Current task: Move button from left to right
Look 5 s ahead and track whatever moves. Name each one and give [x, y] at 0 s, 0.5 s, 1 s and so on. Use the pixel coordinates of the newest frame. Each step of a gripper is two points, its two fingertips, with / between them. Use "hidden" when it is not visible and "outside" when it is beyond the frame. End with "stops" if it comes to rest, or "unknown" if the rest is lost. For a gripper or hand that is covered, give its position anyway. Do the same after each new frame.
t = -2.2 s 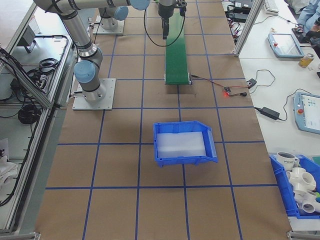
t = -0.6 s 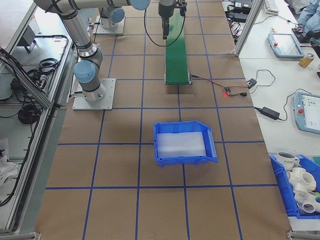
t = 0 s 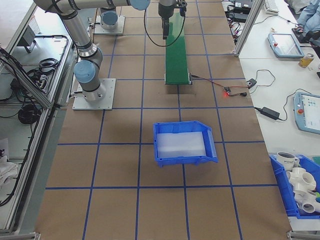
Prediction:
green push button: hidden [175, 18] [175, 19] [175, 20] [175, 22] [175, 24] [175, 27] [175, 32] hidden hidden hidden
robot gripper: [165, 40]/[165, 37] [165, 40]/[165, 37] [165, 40]/[165, 37] [165, 40]/[165, 37] [166, 40]/[166, 37] [169, 41]/[169, 38] [171, 41]/[171, 38] [180, 49]/[180, 46] [182, 59]/[182, 55] stops

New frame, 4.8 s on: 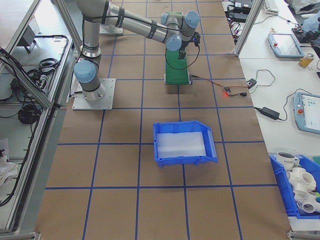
green push button: hidden hidden hidden [177, 53] [177, 56] [178, 61] [181, 65] [183, 79] [185, 96] [186, 112] [186, 126]
robot gripper: [181, 59]/[181, 56] [181, 59]/[181, 55] [180, 58]/[181, 55] [180, 59]/[180, 56] [179, 61]/[180, 57] [179, 65]/[180, 61] [181, 67]/[182, 64] [183, 81]/[183, 77] [185, 98]/[184, 94] [186, 113]/[185, 110] [186, 126]/[185, 123]

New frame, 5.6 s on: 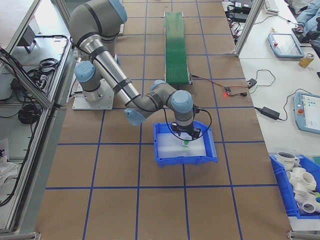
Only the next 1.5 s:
robot gripper: [186, 142]/[185, 138] [181, 102]/[180, 99] [175, 62]/[174, 59] [171, 34]/[170, 31]

